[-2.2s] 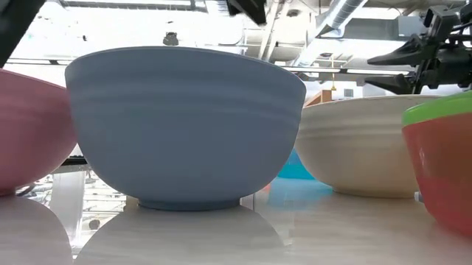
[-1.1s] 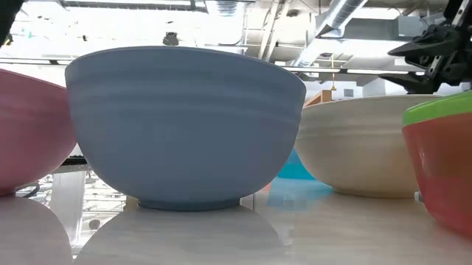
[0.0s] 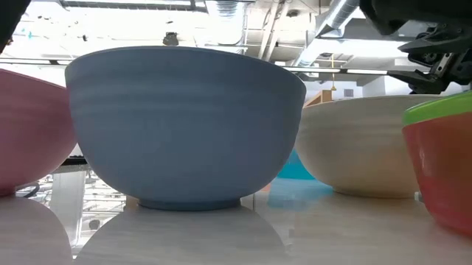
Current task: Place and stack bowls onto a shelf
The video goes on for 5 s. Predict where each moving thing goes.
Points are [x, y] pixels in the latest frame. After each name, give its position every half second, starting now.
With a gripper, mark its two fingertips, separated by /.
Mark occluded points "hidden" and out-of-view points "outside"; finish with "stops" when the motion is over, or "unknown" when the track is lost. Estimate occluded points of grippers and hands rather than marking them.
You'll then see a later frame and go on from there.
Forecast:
green translucent bowl: [451, 153] [451, 153] [453, 154] [448, 155] [432, 155] [430, 155] [430, 156] [430, 156] [431, 157] [427, 158] [419, 160]
pink translucent bowl: [450, 172] [450, 172] [451, 172] [446, 171] [429, 170] [428, 172] [428, 172] [428, 173] [428, 173] [425, 172] [418, 174]
cream bowl: [380, 144] [380, 144] [380, 144] [375, 145] [362, 146] [361, 146] [361, 146] [361, 146] [361, 146] [356, 147] [353, 148]
robot's left gripper: outside outside outside outside outside [468, 17]/[468, 17] outside outside outside outside [465, 132]/outside

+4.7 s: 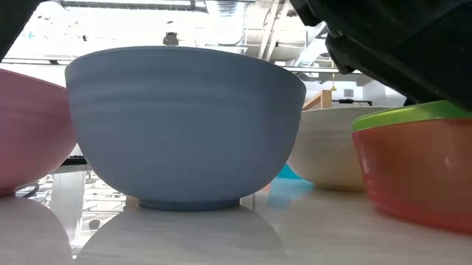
green translucent bowl: [427, 158] [414, 162] [404, 131] [387, 26] [358, 23] [333, 31] [297, 52] [271, 88] hidden hidden hidden
pink translucent bowl: [425, 172] [414, 176] [404, 145] [392, 40] [392, 72] [404, 102] [430, 141] [423, 173] stops
cream bowl: [356, 147] [351, 148] [344, 148] [333, 116] [337, 133] [341, 149] stops
robot's left gripper: [471, 131]/outside [471, 142]/outside [459, 115]/[459, 115] outside outside outside [325, 23]/[325, 23] [290, 66]/[290, 66] [281, 89]/[281, 89] [288, 107]/[288, 107] [290, 116]/[290, 116]
robot's right gripper: [401, 57]/[391, 80] [401, 57]/[391, 80] [401, 57]/[391, 80] [401, 57]/[391, 80] [401, 57]/[391, 80] [402, 56]/[391, 80] [400, 56]/[390, 80] [398, 57]/[389, 80] [379, 65]/[374, 85] [370, 70]/[368, 89] [370, 71]/[368, 89]

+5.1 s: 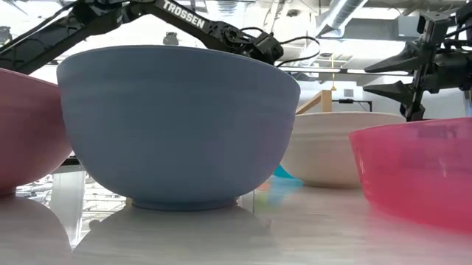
turquoise translucent bowl: [291, 158] [291, 158] [291, 158] [291, 158] [291, 158] [291, 158] [291, 158] [291, 158] [291, 157] [288, 150] [291, 122]
cream bowl: [344, 149] [344, 149] [344, 149] [344, 149] [344, 149] [344, 149] [344, 149] [344, 149] [346, 148] [355, 147] [357, 147]
robot's left gripper: [290, 117]/[290, 117] [293, 127]/[293, 127] [292, 124]/[295, 127] [296, 88]/[302, 85] [298, 79]/[304, 71] [289, 129]/[299, 130] [290, 103]/[299, 100] [286, 120]/[296, 120] [280, 148]/[289, 150] [295, 138]/[295, 138] [283, 102]/[283, 102]

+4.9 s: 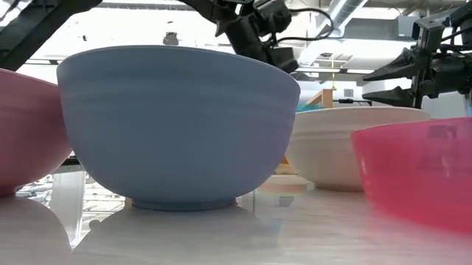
robot's left gripper: [290, 106]/[290, 106] [262, 103]/[262, 103] [268, 108]/[268, 108] [269, 118]/[269, 118] [271, 127]/[271, 127] [269, 129]/[275, 128] [273, 108]/[283, 103] [302, 1]/outside outside outside outside
robot's right gripper: [367, 78]/[367, 96] [367, 78]/[366, 96] [364, 81]/[365, 98] [362, 85]/[364, 101] [362, 85]/[364, 101] [362, 85]/[364, 101] [362, 76]/[362, 92] [366, 78]/[365, 95] [377, 74]/[373, 93] [382, 79]/[377, 98] [383, 78]/[378, 98]

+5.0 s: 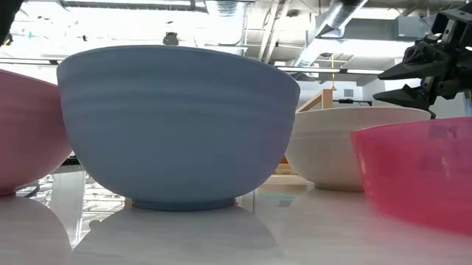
pink translucent bowl: [424, 172] [424, 172] [411, 175] [360, 126] [309, 77] [279, 48] hidden hidden hidden hidden hidden
robot's left gripper: outside outside outside outside outside [283, 55]/[283, 55] [277, 94]/[277, 94] [289, 104]/[289, 104] [290, 116]/[290, 116] [294, 126]/[294, 126] [294, 123]/[296, 124]
robot's right gripper: [383, 78]/[378, 98] [383, 79]/[378, 98] [383, 79]/[378, 98] [383, 79]/[378, 98] [384, 79]/[378, 98] [382, 79]/[378, 99] [373, 81]/[371, 99] [367, 85]/[367, 101] stops

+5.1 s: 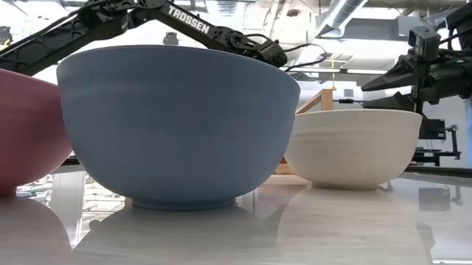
robot's left gripper: [291, 122]/[293, 125] [287, 108]/[289, 110] [287, 128]/[286, 129] [284, 135]/[284, 135] [278, 98]/[279, 98] [218, 29]/[214, 21] [205, 90]/[198, 81] [207, 129]/[203, 128] [207, 133]/[207, 133] [231, 94]/[231, 94] [215, 94]/[215, 94]

